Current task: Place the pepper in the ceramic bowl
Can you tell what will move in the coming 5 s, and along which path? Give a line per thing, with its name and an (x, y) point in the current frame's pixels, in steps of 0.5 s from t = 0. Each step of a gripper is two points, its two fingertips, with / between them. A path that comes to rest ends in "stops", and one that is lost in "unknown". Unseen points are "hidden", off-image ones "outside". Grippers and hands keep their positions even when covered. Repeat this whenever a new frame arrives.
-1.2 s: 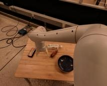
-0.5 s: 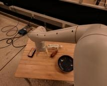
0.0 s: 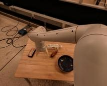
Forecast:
robot's right gripper: (38, 57)/(48, 56) (38, 57)/(48, 56) (38, 57)/(48, 56) (40, 57)/(50, 56) (43, 55)/(53, 56) (46, 54)/(54, 55) (47, 55)/(55, 56) (49, 55)/(57, 57) (50, 54)/(58, 56) (52, 55)/(57, 56) (54, 54)/(55, 54)

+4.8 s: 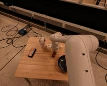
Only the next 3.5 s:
dark red pepper: (54, 54) (54, 52) (56, 53) (59, 58) (62, 62) (65, 63) stops
robot's right gripper: (53, 54)/(56, 55) (54, 53)/(54, 53) (56, 54)/(56, 54) (59, 58)/(60, 58) (63, 63)/(63, 63) (63, 63)/(68, 65) (62, 61)/(70, 65) (62, 60)/(70, 64)

